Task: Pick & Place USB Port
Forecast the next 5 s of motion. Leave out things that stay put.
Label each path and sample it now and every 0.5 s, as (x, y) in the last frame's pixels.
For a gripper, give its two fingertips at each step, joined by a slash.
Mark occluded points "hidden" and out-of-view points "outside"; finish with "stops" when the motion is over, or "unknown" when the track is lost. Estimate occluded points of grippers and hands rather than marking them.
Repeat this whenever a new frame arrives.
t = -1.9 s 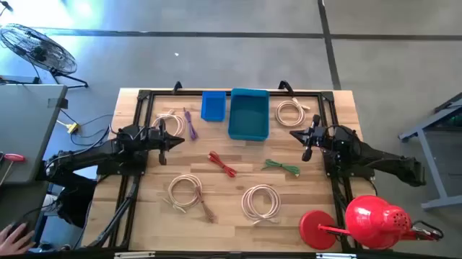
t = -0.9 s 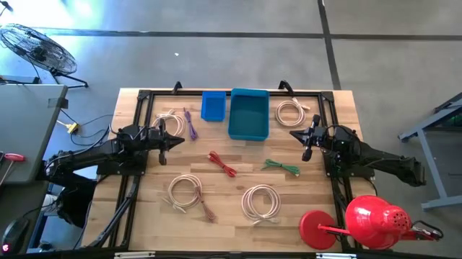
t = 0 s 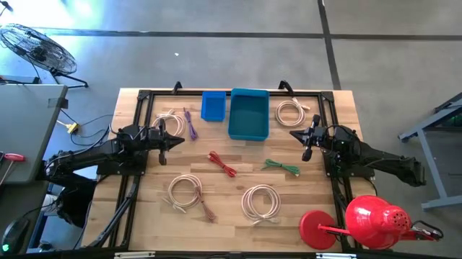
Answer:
robot's left gripper: (185, 141)/(185, 141) (185, 141)/(185, 141) (185, 141)/(185, 141) (184, 137)/(184, 137) (183, 130)/(183, 130) (182, 127)/(183, 131) (181, 125)/(184, 133) stops
robot's right gripper: (290, 132)/(290, 132) (290, 132)/(290, 132) (290, 132)/(290, 132) (290, 131)/(290, 131) (294, 124)/(294, 123) (290, 117)/(295, 110) (286, 117)/(291, 108) (287, 122)/(293, 114) (287, 129)/(291, 121) stops

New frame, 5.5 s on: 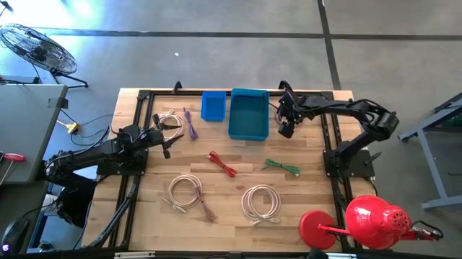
white coiled cable: (291, 113) (291, 113) (292, 113) (293, 109) (288, 99) (264, 100) (251, 104) (252, 110) (253, 115) (252, 118) (252, 120)
robot's right gripper: (285, 127)/(289, 119) (285, 129)/(289, 123) (286, 125)/(287, 125) (293, 123)/(294, 122) (279, 109)/(280, 108) (251, 108)/(251, 106) (244, 118)/(244, 117) (243, 126)/(243, 125) (247, 128)/(247, 127) (244, 126)/(248, 118) (262, 147)/(264, 137)

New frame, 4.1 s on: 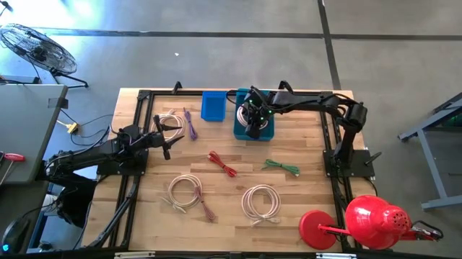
green bundled cable: (282, 168) (282, 168) (282, 168) (282, 168) (281, 168) (280, 168) (279, 168) hidden (218, 158) (217, 160) (217, 168)
robot's left gripper: (183, 129)/(184, 137) (183, 129)/(185, 136) (183, 129)/(185, 137) (184, 132)/(186, 140) (185, 134)/(186, 141) (185, 134)/(186, 142) (185, 135)/(186, 143) (180, 137)/(179, 146) (185, 149)/(184, 158) (209, 159)/(208, 169) (221, 160)/(220, 170)
robot's right gripper: (247, 128)/(247, 126) (244, 126)/(248, 117) (265, 153)/(267, 142) (275, 168)/(276, 157) (282, 171)/(284, 161) (281, 170)/(283, 166) (276, 162)/(277, 162) (251, 157)/(251, 157) (223, 156)/(223, 155) (222, 157)/(222, 157) (223, 165)/(223, 165)

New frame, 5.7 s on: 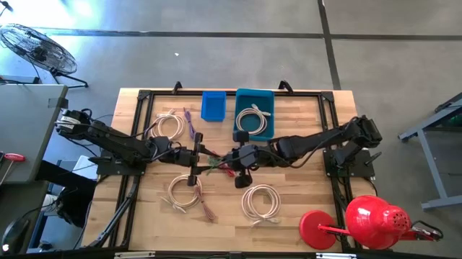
green bundled cable: (216, 163) (215, 163) (216, 161) (216, 145) (212, 119) (208, 99) (209, 103) (209, 106) (210, 109) (212, 112) (213, 113)
small blue basket: (214, 106) (214, 106) (214, 106) (214, 106) (214, 106) (214, 106) (213, 107) (213, 108) (212, 111) (211, 114) (210, 114)
robot's left gripper: (221, 158)/(220, 168) (221, 160)/(221, 161) (222, 157)/(222, 158) (217, 139)/(217, 139) (208, 104)/(209, 104) (213, 95)/(213, 95) (213, 98)/(213, 99) (211, 104)/(212, 104) (211, 106)/(211, 107) (208, 107)/(209, 109) (214, 101)/(215, 104)
robot's right gripper: (223, 160)/(223, 160) (223, 163)/(222, 160) (228, 160)/(228, 155) (247, 155)/(248, 150) (253, 152)/(254, 147) stops

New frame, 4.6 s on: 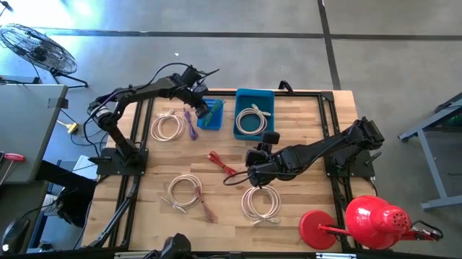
white coiled cable: (168, 126) (168, 126) (168, 126) (168, 126) (168, 126) (168, 126) (171, 127) (172, 125) (175, 120) (180, 111) (184, 137)
robot's left gripper: (207, 106)/(209, 109) (215, 101)/(217, 104) (190, 114)/(189, 118) (171, 130)/(170, 134) (169, 130)/(168, 134) (172, 135)/(171, 139) (177, 136)/(176, 140) (172, 138)/(172, 139) (172, 130)/(172, 131) (171, 124)/(172, 124) (187, 138)/(187, 138)
robot's right gripper: (253, 153)/(255, 147) (254, 153)/(255, 147) (256, 152)/(258, 147) (257, 156)/(259, 151) (257, 157)/(259, 151) (259, 158)/(260, 152) (261, 159)/(263, 154) (260, 162)/(262, 156) (260, 160)/(261, 157) (253, 164)/(254, 160) (224, 187)/(223, 174)

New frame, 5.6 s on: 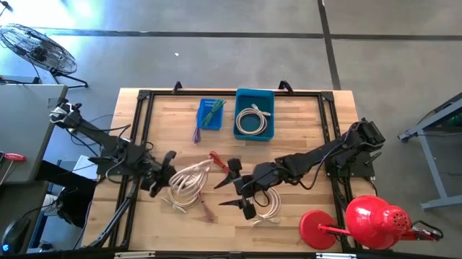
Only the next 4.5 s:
white coiled cable: (188, 179) (184, 189) (183, 197) (185, 199) stops
robot's left gripper: (184, 188)/(184, 188) (179, 197)/(179, 197) (177, 202)/(177, 203) (179, 203)/(179, 203) (180, 203)/(179, 203) stops
robot's right gripper: (219, 204)/(215, 189) (215, 190)/(213, 175) (212, 187)/(210, 173) (212, 192)/(209, 178) (208, 191)/(204, 177) (208, 192)/(204, 178) (208, 192)/(204, 178) (208, 191)/(203, 178) (207, 190)/(203, 176) (207, 187)/(204, 177)

